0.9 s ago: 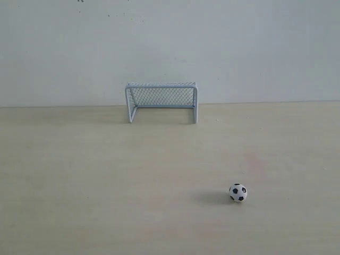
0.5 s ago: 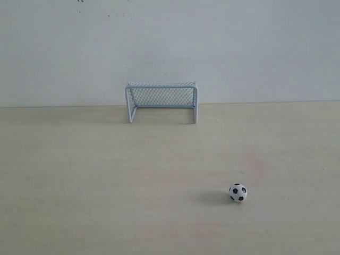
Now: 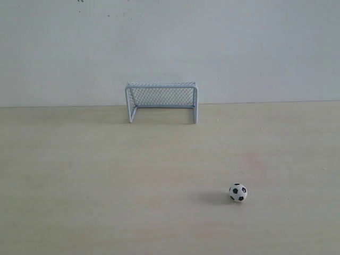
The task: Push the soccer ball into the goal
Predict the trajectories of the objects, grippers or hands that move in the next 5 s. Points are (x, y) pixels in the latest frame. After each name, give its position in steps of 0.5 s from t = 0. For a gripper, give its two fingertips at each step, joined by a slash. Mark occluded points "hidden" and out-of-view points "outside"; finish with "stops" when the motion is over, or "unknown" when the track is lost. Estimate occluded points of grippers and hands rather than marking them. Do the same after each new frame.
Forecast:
black and white soccer ball: (238, 193) (238, 193) (238, 193) (238, 193) (238, 193) (238, 193) (238, 193) (237, 192) (233, 186) (196, 148) (155, 122)
robot's right gripper: outside outside outside (330, 89)/(330, 89) (272, 190)/(272, 190) (260, 199)/(260, 199) (266, 205)/(266, 205) (256, 206)/(256, 206) (261, 215)/(261, 215) (224, 136)/(224, 136) (231, 133)/(231, 133)

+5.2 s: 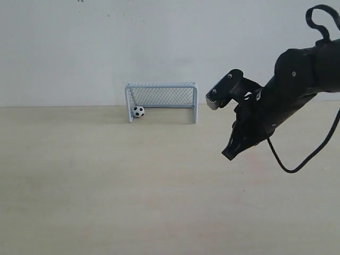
robot's right gripper: (237, 141)/(237, 141) (249, 131)/(249, 131) (284, 148)/(285, 148) (289, 141)/(289, 141) (315, 101)/(315, 101) outside outside outside outside stops

